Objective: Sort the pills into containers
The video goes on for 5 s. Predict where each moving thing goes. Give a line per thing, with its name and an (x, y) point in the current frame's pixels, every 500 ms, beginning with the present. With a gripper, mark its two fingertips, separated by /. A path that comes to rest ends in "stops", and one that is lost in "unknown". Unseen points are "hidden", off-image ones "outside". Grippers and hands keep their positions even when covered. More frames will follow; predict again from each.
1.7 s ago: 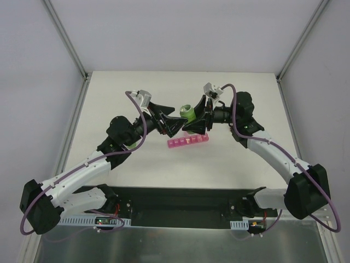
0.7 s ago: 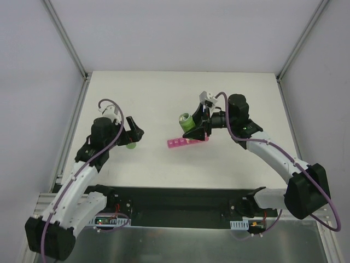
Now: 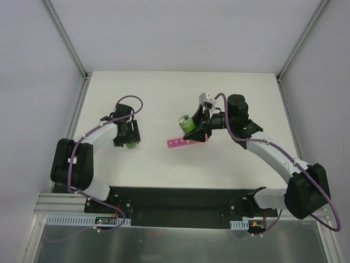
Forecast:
green pill bottle: (190, 127) (190, 127) (190, 127) (190, 128) (191, 131) (189, 138) (188, 139) (186, 138) (186, 139) stops
green bottle cap: (131, 144) (131, 144) (131, 144) (133, 136) (148, 120) (166, 125) (174, 130) (172, 130) (173, 132) (174, 134) (175, 135)
robot's left gripper: (124, 144)/(138, 141) (126, 143)/(137, 141) (126, 144)/(137, 142) (128, 140)/(136, 139) (146, 114)/(153, 116) (168, 123)/(173, 123) (174, 129)/(180, 128) (171, 128)/(178, 128) (173, 130)/(180, 130) (174, 133)/(182, 134) (176, 133)/(184, 134)
robot's right gripper: (183, 137)/(182, 128) (183, 137)/(182, 128) (183, 137)/(182, 128) (183, 138)/(183, 129) (185, 141)/(184, 131) (182, 148)/(180, 138) (181, 147)/(180, 137) (179, 147)/(179, 137) (179, 148)/(179, 138) stops

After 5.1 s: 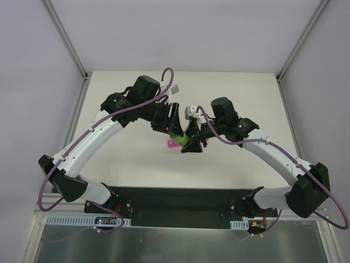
green bottle cap: (176, 135) (177, 137) (179, 138) (179, 139) (180, 141) (180, 138) (180, 135) (179, 134) (178, 133) stops
robot's left gripper: (176, 133)/(184, 135) (178, 136)/(185, 138) (178, 135)/(185, 139) (179, 137)/(185, 142) (180, 139)/(184, 145) (179, 136)/(184, 145) (179, 149)/(183, 158) (164, 134)/(174, 148) (168, 128)/(183, 134) (171, 126)/(185, 128) (173, 128)/(185, 129)
robot's right gripper: (181, 150)/(180, 141) (182, 153)/(181, 143) (182, 153)/(180, 144) (182, 155)/(180, 147) (183, 157)/(181, 149) (182, 156)/(179, 147) (181, 151)/(178, 141) (182, 151)/(179, 141) (181, 149)/(179, 139) stops

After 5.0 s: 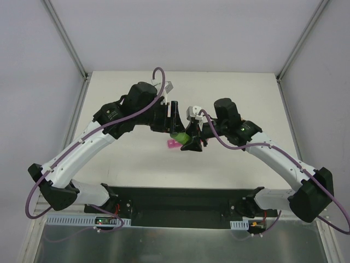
robot's left gripper: (174, 128)/(185, 130) (177, 131)/(185, 133) (179, 134)/(186, 137) (179, 134)/(184, 140) (176, 136)/(184, 146) (169, 129)/(179, 141) (164, 131)/(181, 133) (170, 131)/(182, 132) (174, 133)/(182, 134) (171, 136)/(183, 138) (175, 138)/(183, 140)
robot's right gripper: (180, 148)/(180, 138) (181, 150)/(180, 139) (182, 154)/(180, 144) (181, 156)/(177, 148) (180, 156)/(176, 147) (179, 153)/(176, 143) (180, 150)/(179, 139) (180, 150)/(179, 139) (180, 152)/(180, 141) stops

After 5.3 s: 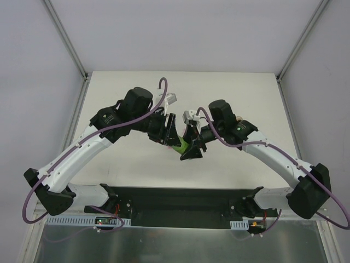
green pill bottle: (185, 148) (182, 152) (183, 151) (182, 148) (183, 141) (183, 139) (183, 139) (183, 142) (184, 145) (184, 147) (185, 149)
green bottle cap: (177, 142) (174, 145) (175, 143) (172, 141) (174, 134) (173, 133) (173, 133) (174, 136) (175, 139) stops
robot's left gripper: (175, 141)/(182, 144) (173, 143)/(179, 148) (175, 149)/(182, 158) (161, 140)/(173, 150) (160, 132)/(175, 132) (167, 129)/(181, 125) (170, 131)/(181, 128) (172, 132)/(180, 131) (174, 136)/(182, 138) (177, 136)/(182, 141) (176, 141)/(183, 152)
robot's right gripper: (180, 158)/(177, 148) (178, 161)/(174, 153) (176, 162)/(172, 154) (176, 158)/(173, 149) (178, 149)/(177, 138) (178, 147)/(178, 136) (178, 147)/(178, 136) (177, 148)/(178, 137) (178, 155)/(176, 145) (179, 158)/(175, 150) (178, 159)/(174, 150)

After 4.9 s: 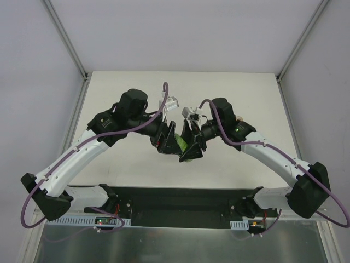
green pill bottle: (185, 150) (183, 146) (184, 140) (183, 139) (184, 142) (184, 146) (185, 149) (183, 143) stops
green bottle cap: (176, 141) (173, 138) (174, 133) (174, 132) (174, 136) (175, 139) (176, 142) (173, 136) stops
robot's left gripper: (177, 141)/(183, 151) (162, 134)/(173, 142) (161, 132)/(177, 131) (168, 130)/(180, 128) (173, 132)/(180, 132) (177, 138)/(182, 141) (175, 141)/(182, 151) (158, 134)/(169, 137) (162, 133)/(176, 129) (168, 131)/(176, 129) (172, 134)/(178, 132)
robot's right gripper: (179, 159)/(174, 151) (177, 156)/(174, 146) (178, 147)/(178, 136) (178, 146)/(179, 136) (178, 149)/(179, 139) (180, 159)/(177, 150) (179, 160)/(175, 152) (177, 151)/(176, 141) (177, 147)/(178, 137) stops

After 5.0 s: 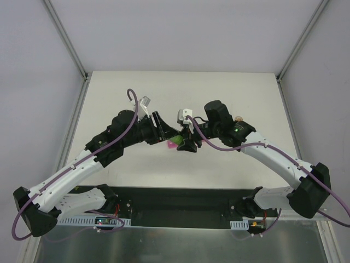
green pill bottle: (182, 141) (181, 147) (179, 154) (179, 148) (180, 142) (180, 140) (182, 147) (182, 154) (180, 155) (180, 152) (180, 151)
green bottle cap: (172, 135) (172, 141) (169, 145) (169, 142) (169, 136) (170, 135) (171, 142) (170, 149) (168, 150) (169, 147) (171, 146)
robot's left gripper: (171, 134)/(178, 133) (171, 142)/(176, 143) (170, 144)/(174, 153) (156, 132)/(166, 139) (163, 135)/(175, 129) (169, 132)/(175, 128) (173, 135)/(178, 137) (179, 144)/(180, 149) (164, 127)/(174, 139) (168, 137)/(179, 144) (170, 141)/(177, 146)
robot's right gripper: (177, 148)/(177, 138) (175, 158)/(174, 148) (173, 163)/(169, 155) (174, 155)/(172, 144) (175, 148)/(175, 137) (176, 148)/(176, 137) (176, 154)/(175, 144) (178, 167)/(174, 158) (176, 165)/(172, 155) (174, 162)/(171, 152) (174, 160)/(172, 150)

